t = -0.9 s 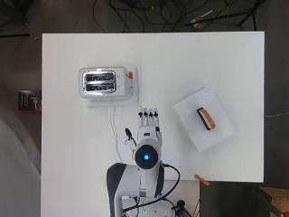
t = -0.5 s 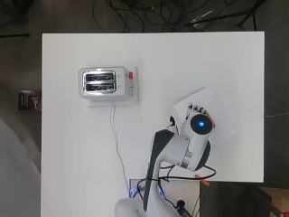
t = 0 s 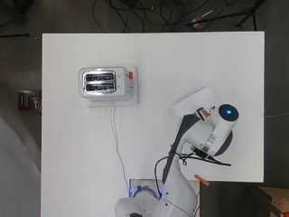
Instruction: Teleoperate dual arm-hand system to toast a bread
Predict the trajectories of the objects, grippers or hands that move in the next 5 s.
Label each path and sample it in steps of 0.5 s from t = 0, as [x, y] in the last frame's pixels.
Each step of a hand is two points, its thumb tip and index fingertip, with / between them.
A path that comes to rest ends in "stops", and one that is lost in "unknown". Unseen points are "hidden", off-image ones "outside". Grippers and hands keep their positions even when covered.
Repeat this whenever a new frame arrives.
slice of bread: [207, 118] hidden hidden hidden [141, 79] [126, 78] [111, 76] [100, 75] [105, 73] hidden hidden
five-fingered robot hand: [195, 118]/[208, 114] [204, 123]/[211, 118] [185, 110]/[190, 105] [166, 98]/[168, 91] [147, 85]/[147, 77] [133, 83]/[134, 75] [119, 81]/[120, 73] [108, 80]/[109, 71] [109, 79]/[110, 70] [103, 79]/[104, 70] [98, 80]/[99, 69]

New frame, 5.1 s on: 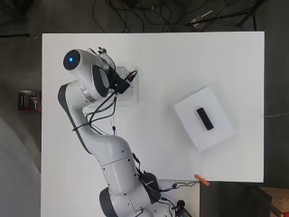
slice of bread: hidden hidden hidden [107, 76] hidden hidden hidden [101, 77] stops
five-fingered robot hand: [98, 80]/[98, 69] [100, 81]/[103, 67] [109, 81]/[113, 66] [117, 83]/[121, 70] [113, 82]/[118, 68] [109, 81]/[116, 65] [109, 81]/[116, 64] [121, 84]/[129, 69] [129, 86]/[137, 71] [127, 86]/[134, 74] [132, 89]/[137, 77]

